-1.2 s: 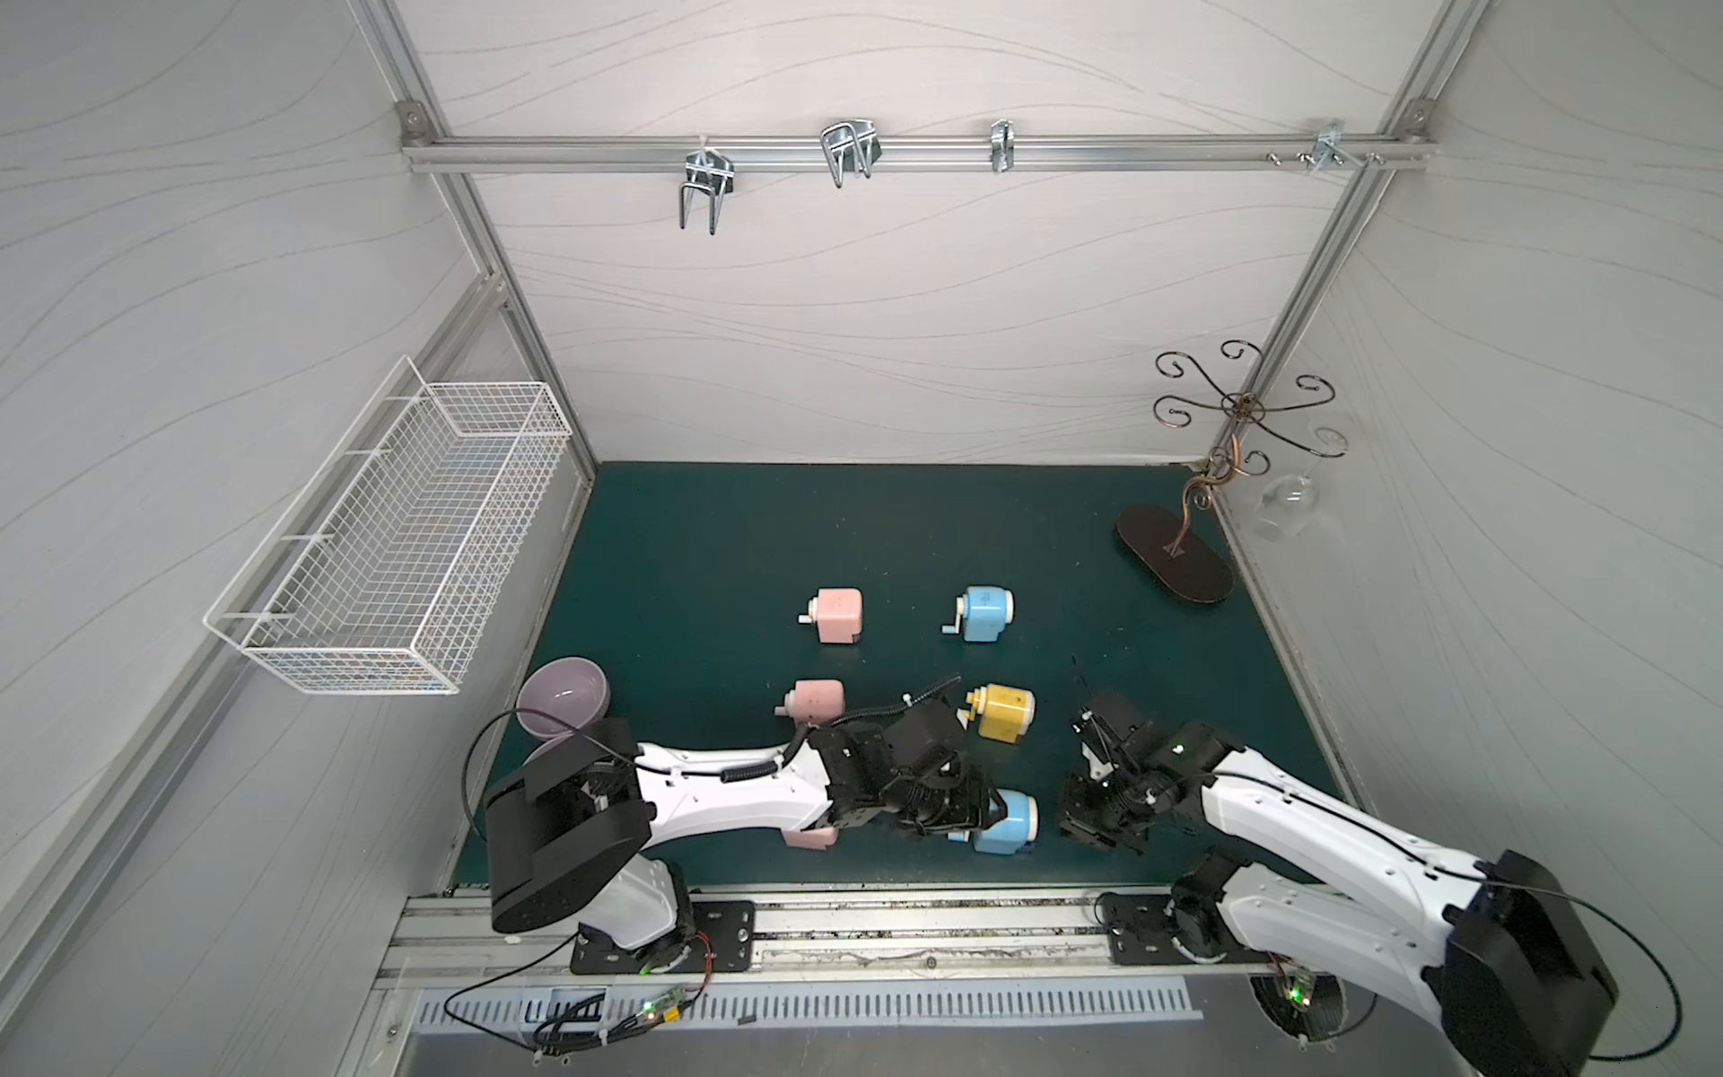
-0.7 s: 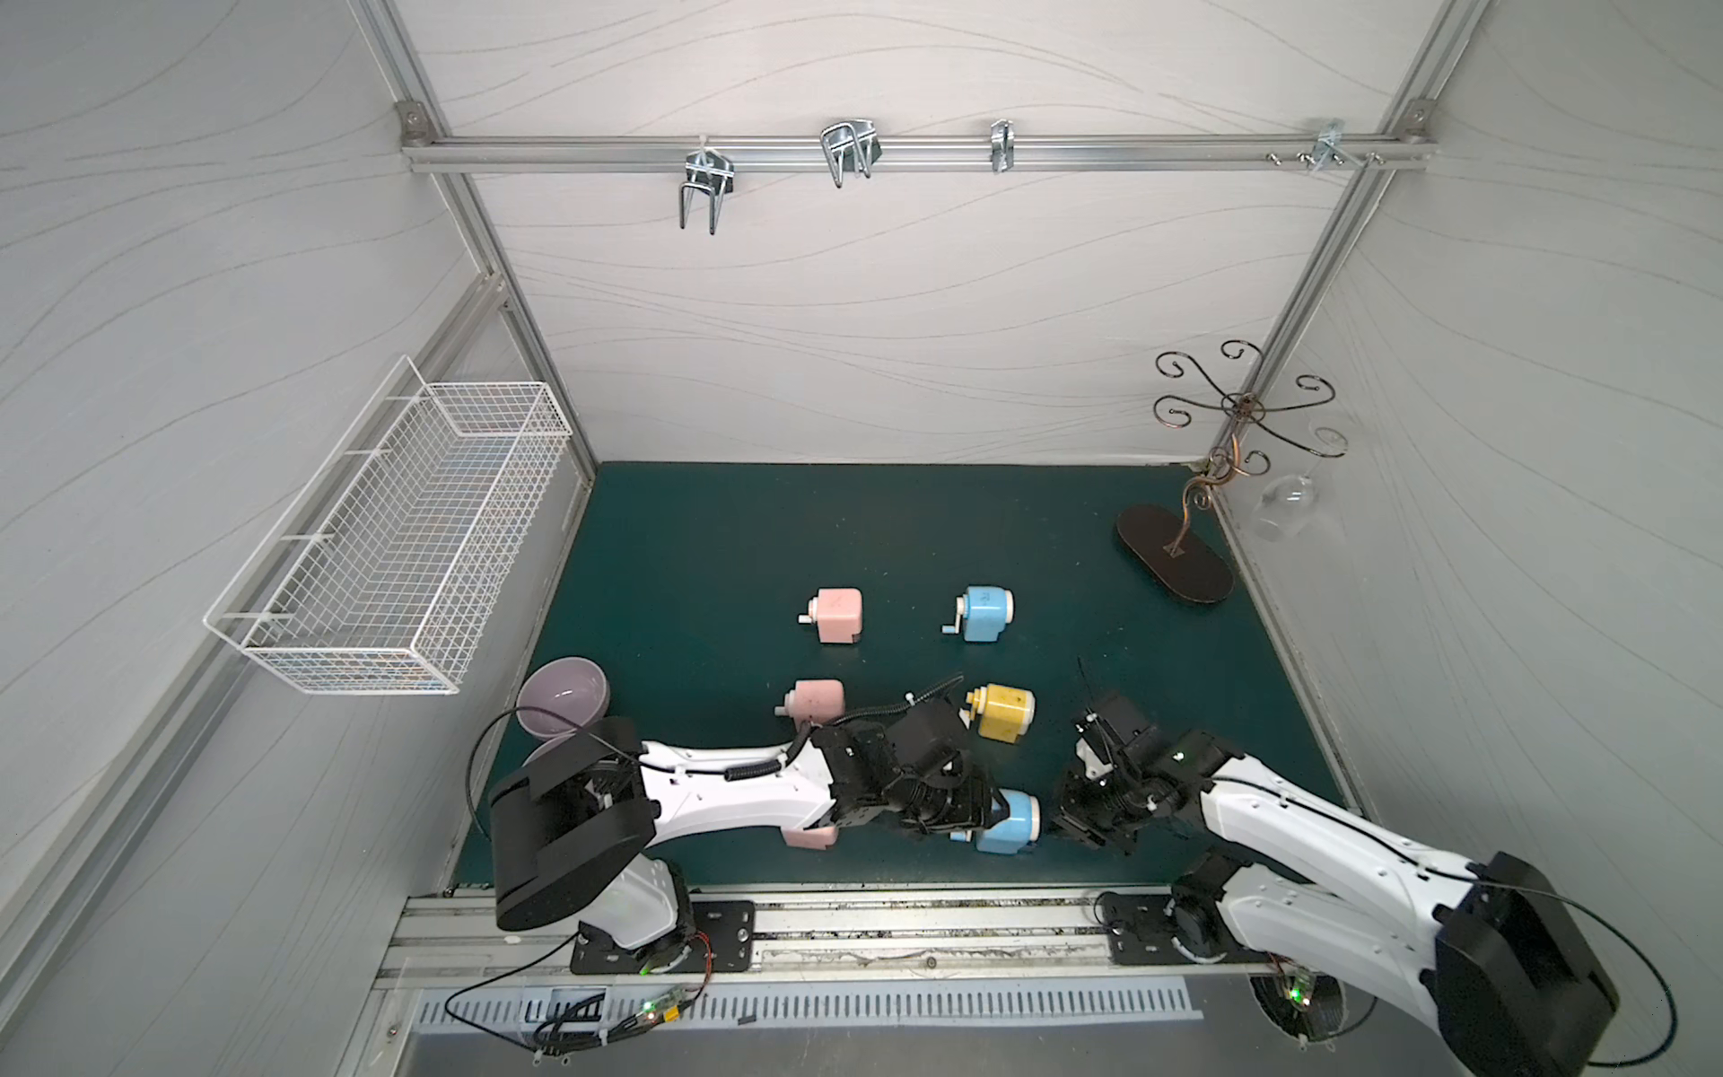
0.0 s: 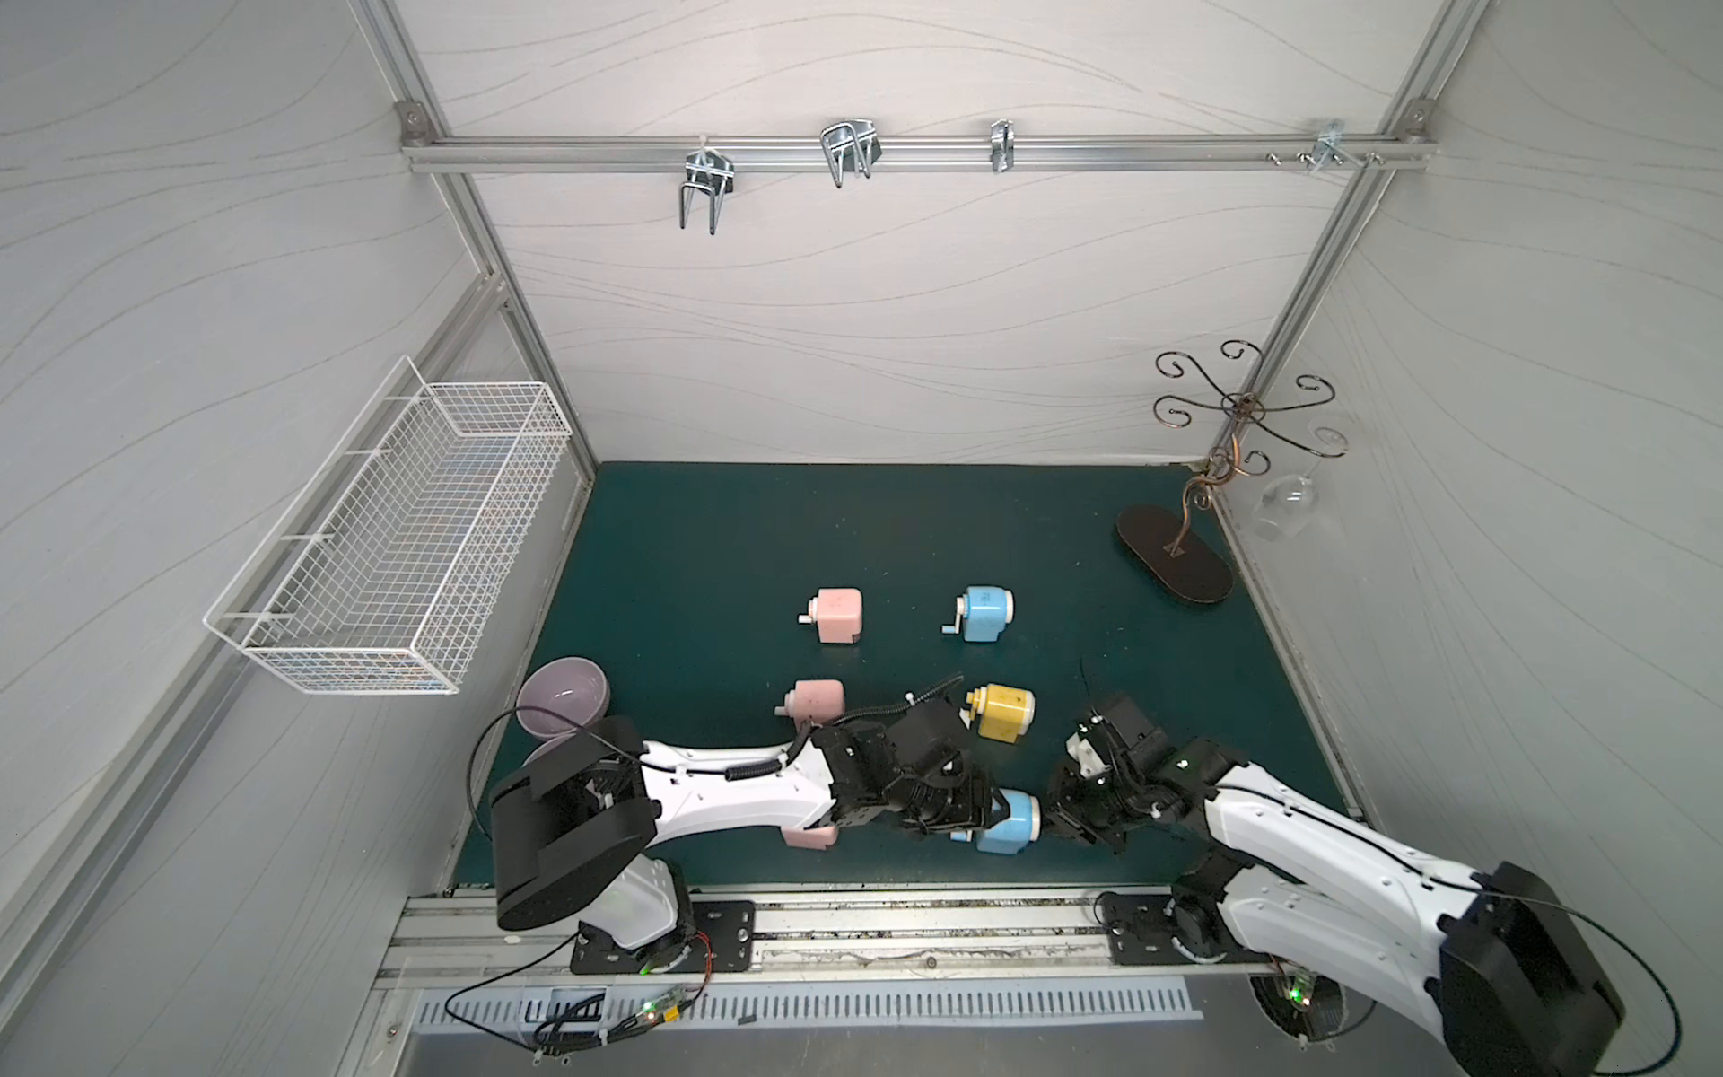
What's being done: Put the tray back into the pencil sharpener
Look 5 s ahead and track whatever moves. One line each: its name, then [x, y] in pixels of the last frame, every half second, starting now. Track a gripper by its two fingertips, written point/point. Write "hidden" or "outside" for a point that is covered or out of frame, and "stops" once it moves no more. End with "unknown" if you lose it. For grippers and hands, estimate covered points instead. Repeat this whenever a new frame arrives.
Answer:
left gripper: [991, 837]/[999, 797] [991, 837]/[999, 797] [992, 835]/[1000, 796] [993, 833]/[1001, 795] [989, 821]/[997, 781] [914, 747]/[921, 708] [793, 666]/[791, 628] [721, 661]/[707, 629] [705, 666]/[684, 642] [716, 669]/[692, 652] [723, 662]/[699, 646]
right gripper: [1044, 821]/[1050, 805] [1044, 821]/[1050, 805] [1049, 818]/[1054, 802] [1054, 814]/[1059, 798] [1059, 792]/[1066, 776] [1059, 739]/[1066, 720] [1056, 684]/[1063, 663] [1092, 649]/[1102, 629] [1108, 654]/[1121, 638] [1096, 646]/[1110, 632] [1093, 642]/[1107, 629]

